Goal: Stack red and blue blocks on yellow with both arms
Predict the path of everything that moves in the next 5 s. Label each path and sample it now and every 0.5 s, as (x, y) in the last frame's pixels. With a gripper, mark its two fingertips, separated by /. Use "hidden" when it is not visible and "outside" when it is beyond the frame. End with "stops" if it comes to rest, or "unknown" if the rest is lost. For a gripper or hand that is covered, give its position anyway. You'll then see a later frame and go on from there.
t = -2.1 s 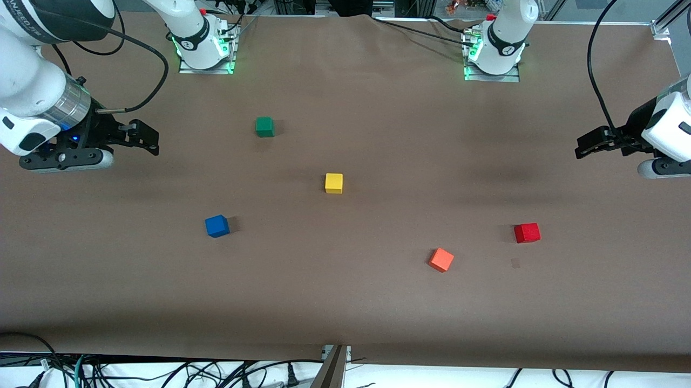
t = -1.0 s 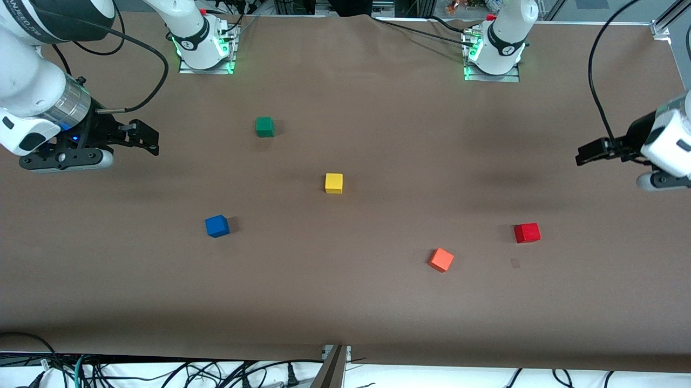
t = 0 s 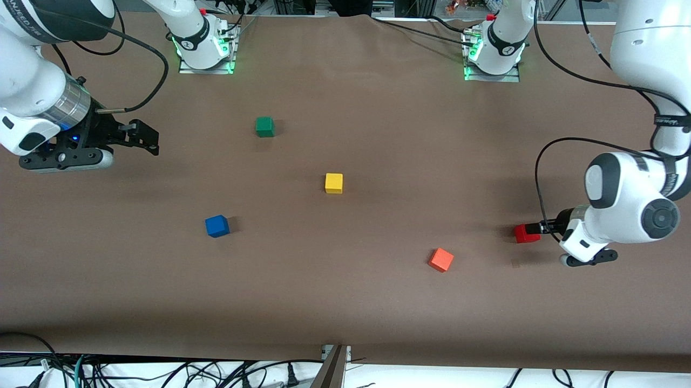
red block: (527, 233) (527, 233) (527, 233) (527, 233) (527, 233) hidden hidden hidden (336, 169) stops
robot's left gripper: (527, 229)/(556, 224) (516, 233)/(544, 229) (515, 233)/(539, 230) (519, 232)/(535, 230) (513, 236)/(530, 235) (431, 225)/(449, 224) (355, 186)/(374, 185) (331, 170)/(349, 171) (328, 175)/(345, 176) (323, 171)/(340, 172) (323, 170)/(340, 171)
robot's right gripper: (114, 156)/(155, 152) (114, 156)/(155, 152) (114, 156)/(155, 152) (114, 155)/(155, 152) (115, 157)/(156, 154) (151, 176)/(187, 173) (178, 203)/(210, 199) (207, 229)/(235, 220) (203, 235)/(230, 224) stops

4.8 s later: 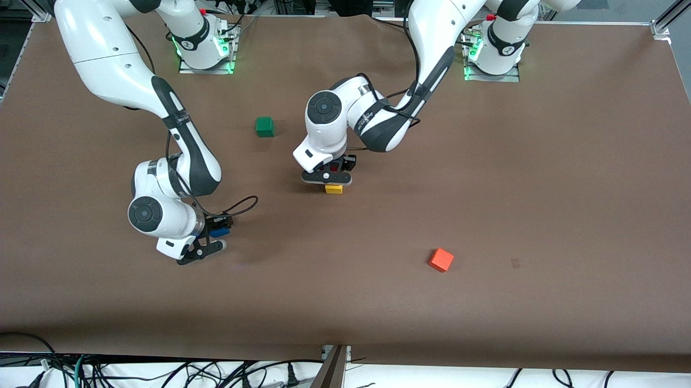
blue block: (217, 226) (217, 226) (217, 226) (233, 217) (260, 196) (300, 169) (324, 165) (333, 166) stops
robot's left gripper: (322, 170)/(339, 171) (322, 171)/(342, 172) (320, 178)/(349, 177) (356, 210)/(389, 206) (459, 252)/(495, 241) (553, 236)/(591, 224) (588, 204)/(631, 197) (585, 170)/(628, 167) (572, 153)/(614, 151) stops
robot's right gripper: (206, 234)/(227, 226) (207, 233)/(226, 226) (210, 232)/(226, 227) (213, 228)/(230, 224) (255, 200)/(274, 201) (290, 169)/(309, 172) (308, 166)/(326, 170) (319, 167)/(337, 169) (324, 167)/(342, 169) stops

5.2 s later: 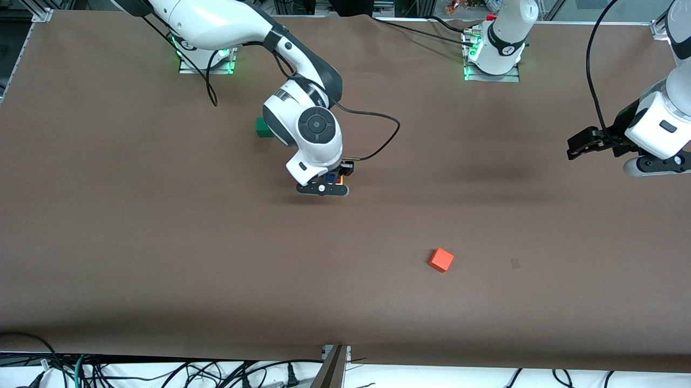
robot's right gripper: (320, 174)/(337, 175) (319, 175)/(336, 176) (320, 174)/(338, 175) (323, 172)/(341, 173) (323, 172)/(341, 173) (322, 173)/(339, 174) (322, 173)/(339, 174) (319, 172)/(342, 174) (312, 176)/(343, 179) (268, 179)/(302, 186) (212, 150)/(250, 156)

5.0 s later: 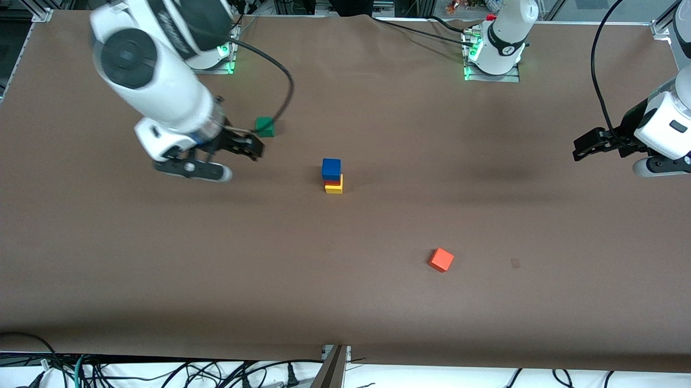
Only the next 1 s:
robot's right gripper: (216, 151)/(254, 157) (145, 125)/(185, 129) (108, 130)/(149, 131)

